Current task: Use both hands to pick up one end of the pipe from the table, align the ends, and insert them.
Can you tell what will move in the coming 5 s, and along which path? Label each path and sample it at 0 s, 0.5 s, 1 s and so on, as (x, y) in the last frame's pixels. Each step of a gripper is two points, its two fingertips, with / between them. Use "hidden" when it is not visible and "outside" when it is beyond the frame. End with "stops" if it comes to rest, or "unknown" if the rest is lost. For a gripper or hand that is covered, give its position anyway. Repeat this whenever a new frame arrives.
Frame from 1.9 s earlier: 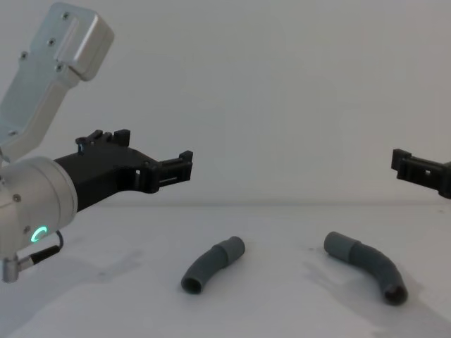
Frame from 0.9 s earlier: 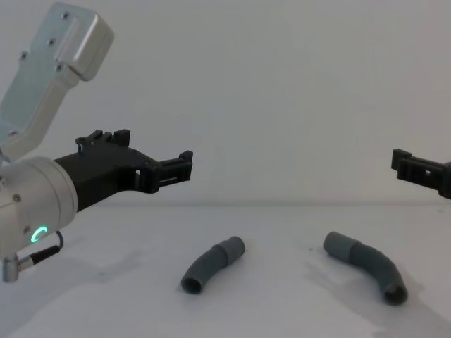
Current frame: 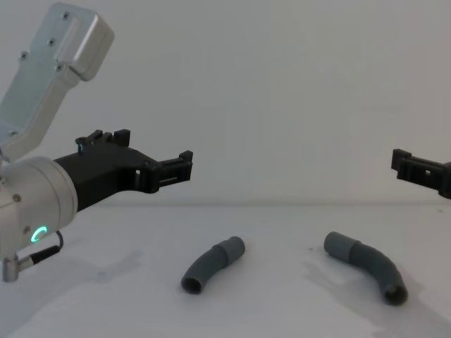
left gripper: (187, 161)/(123, 139) (187, 161)/(123, 139) (187, 161)/(123, 139) (193, 166)/(130, 145) (198, 172)/(136, 151) (204, 177)/(143, 157) (216, 199)/(157, 179) (220, 218)/(165, 198) (224, 229)/(172, 209) (225, 241)/(175, 219) (231, 244)/(181, 223)

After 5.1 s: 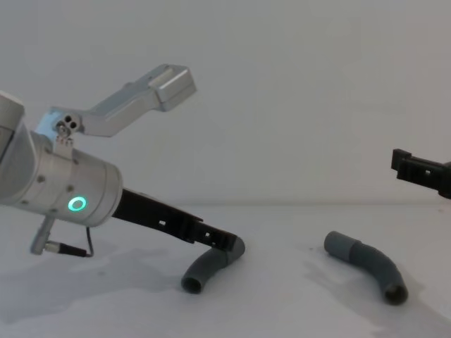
gray corrugated pipe with white connector: (213, 263) (213, 263) (213, 263) (213, 263) (213, 263) (213, 263) (213, 263) (213, 263) (216, 264) (221, 266) (221, 268)
left gripper: (233, 244)/(183, 222) (241, 247)/(191, 226) (239, 260)/(190, 237) (247, 264)/(197, 240) (254, 265)/(203, 243) (256, 269)/(205, 247) (254, 273)/(204, 250) (250, 273)/(207, 253) (247, 272)/(210, 255) (244, 271)/(214, 257) (241, 270)/(219, 260)

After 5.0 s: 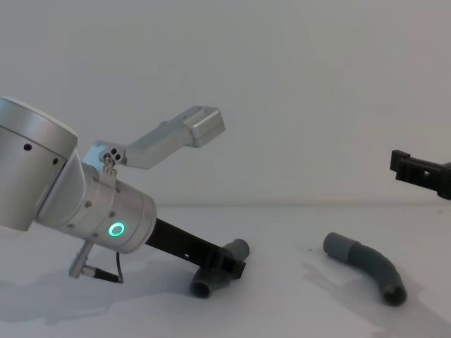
right gripper: (397, 161)/(450, 153) (373, 182)/(434, 173) (351, 211)/(407, 199) (342, 234)/(396, 221) (334, 251)/(388, 239) (329, 265)/(382, 251) (328, 269)/(381, 255) (326, 268)/(379, 253) (326, 266)/(377, 252) (327, 263)/(377, 250) (332, 261)/(377, 250)

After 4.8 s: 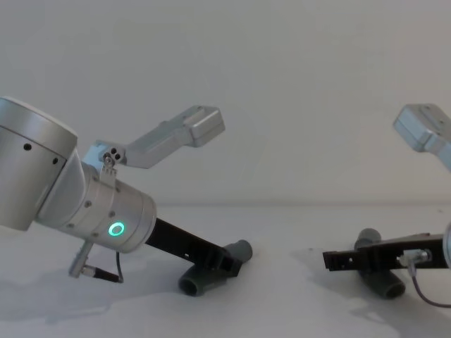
gray corrugated pipe with white connector: (218, 268) (218, 268) (218, 268) (218, 268) (218, 268) (218, 268) (218, 258) (218, 235) (219, 220) (220, 229) (220, 248)
gray corrugated pipe with open socket: (375, 265) (375, 266) (376, 266) (373, 265) (373, 265) (385, 247) (401, 222) (411, 205) (421, 207) (438, 234) (449, 262)
left gripper: (237, 269)/(224, 261) (237, 269)/(224, 261) (237, 269)/(224, 261) (237, 269)/(224, 261) (237, 269)/(224, 261) (237, 269)/(224, 261) (237, 261)/(223, 251) (237, 241)/(222, 227) (236, 230)/(221, 212) (235, 242)/(222, 219) (232, 263)/(224, 237)
right gripper: (328, 261)/(377, 249) (337, 263)/(378, 252) (346, 265)/(378, 256) (356, 265)/(375, 258) (361, 265)/(375, 258) (376, 246)/(390, 240) (396, 223)/(408, 215) (407, 210)/(418, 199) (419, 214)/(426, 201) (440, 243)/(441, 224) (450, 274)/(450, 252)

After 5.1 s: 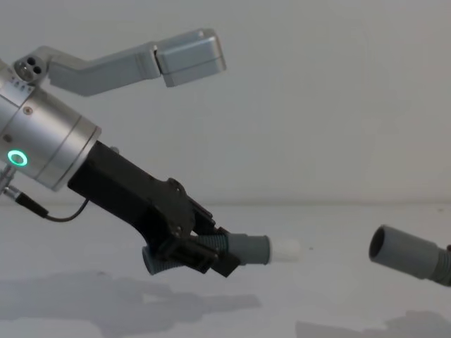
gray corrugated pipe with white connector: (221, 251) (220, 246) (222, 242) (229, 241) (235, 241) (242, 244) (248, 245) (253, 247) (259, 247) (265, 249) (266, 253)
gray corrugated pipe with open socket: (450, 266) (443, 273) (433, 277) (427, 277) (424, 280) (424, 282) (427, 283) stops
left gripper: (231, 268)/(224, 241) (226, 264)/(223, 235) (228, 261)/(225, 230) (235, 261)/(233, 230) (242, 261)/(240, 230) (248, 263)/(246, 232) (255, 266)/(252, 235) (258, 266)/(256, 236) (265, 268)/(263, 237) (271, 268)/(269, 237) (272, 272)/(270, 241)
right gripper: (450, 280)/(450, 257) (448, 285)/(443, 263) (436, 289)/(431, 267) (428, 289)/(424, 268) (425, 292)/(421, 271) (424, 293)/(420, 272) (427, 294)/(422, 273) (428, 295)/(424, 274) (428, 295)/(424, 274) (428, 293)/(423, 272) (427, 290)/(423, 270)

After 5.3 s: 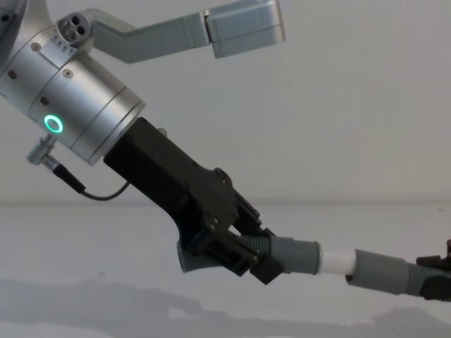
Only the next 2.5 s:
right gripper: (426, 289)/(422, 268) (425, 288)/(421, 268) (422, 285)/(418, 265) stops

